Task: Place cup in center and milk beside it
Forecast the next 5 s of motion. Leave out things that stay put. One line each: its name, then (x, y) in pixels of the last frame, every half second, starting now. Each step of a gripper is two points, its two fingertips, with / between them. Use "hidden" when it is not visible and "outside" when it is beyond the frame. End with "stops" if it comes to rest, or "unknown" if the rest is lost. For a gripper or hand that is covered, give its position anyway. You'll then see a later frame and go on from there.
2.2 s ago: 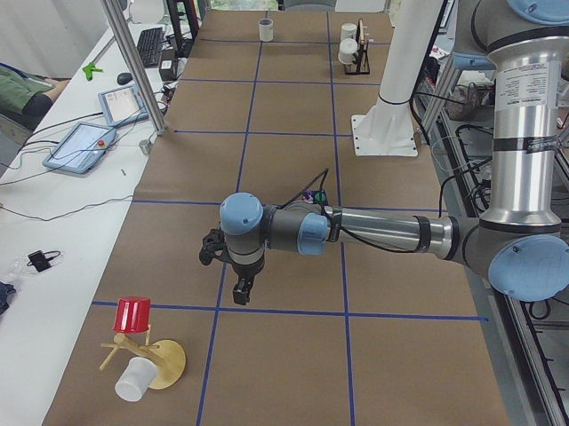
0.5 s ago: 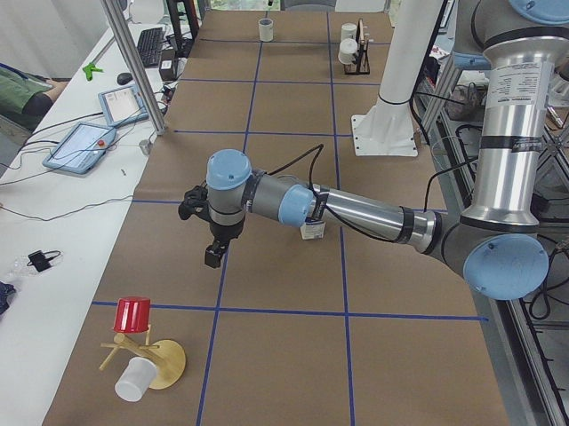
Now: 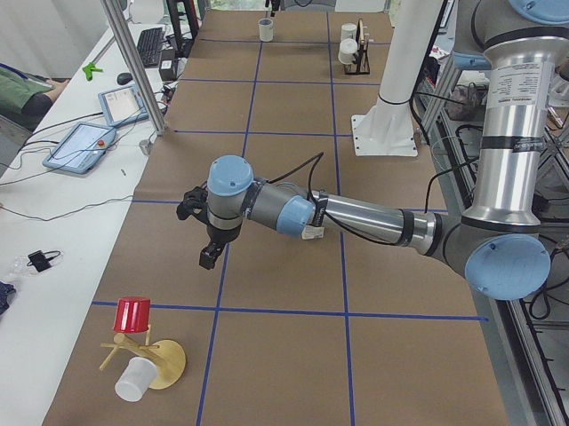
white mug: (266, 30) (266, 30) (265, 29) (265, 28) (260, 30) (257, 34) (272, 55) (287, 76) (300, 90) (312, 99) (317, 102)
robot's right gripper: (273, 19)/(268, 10) (271, 29)/(265, 20) (272, 31)/(266, 24) (270, 29)/(269, 29) (265, 29)/(265, 28) (261, 35)/(261, 34) (269, 56)/(268, 56) (284, 76)/(284, 75) (307, 92)/(307, 92) (318, 100)/(317, 99) (314, 103)/(313, 95)

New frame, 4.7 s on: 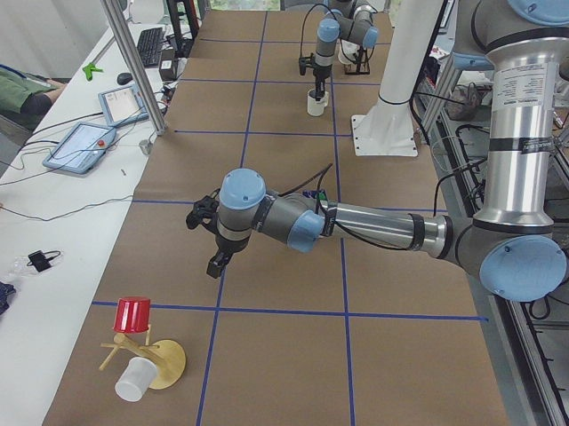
blue and white milk carton: (313, 215) (313, 215) (313, 215) (313, 215) (313, 215) (313, 215) (313, 215) (312, 213) (309, 203) (305, 189) (301, 161)
robot's left gripper: (217, 273)/(236, 248) (218, 273)/(236, 248) (215, 264)/(235, 240) (232, 235)/(247, 210) (273, 212)/(278, 186) (302, 205)/(302, 182) (312, 209)/(311, 188) (313, 212)/(312, 197) (311, 207)/(310, 195) (304, 185)/(304, 174) (301, 148)/(300, 140)
robot's right gripper: (318, 102)/(317, 100) (309, 99)/(307, 88) (274, 69)/(274, 58) (255, 34)/(253, 23) (267, 12)/(263, 3) (283, 8)/outside stops

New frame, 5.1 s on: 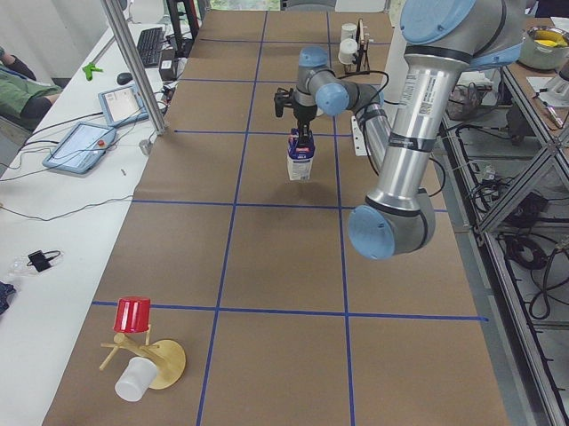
blue and white milk carton: (300, 156) (306, 139) (311, 121) (314, 112) stops
robot's left gripper: (302, 142)/(302, 134) (312, 115)/(311, 109) (315, 107)/(315, 100) (315, 105)/(315, 99) (316, 104)/(316, 92) (300, 100)/(301, 84) (249, 150)/(259, 135) (224, 233)/(238, 211) (234, 306)/(247, 277) (243, 311)/(256, 280) (244, 311)/(257, 281)

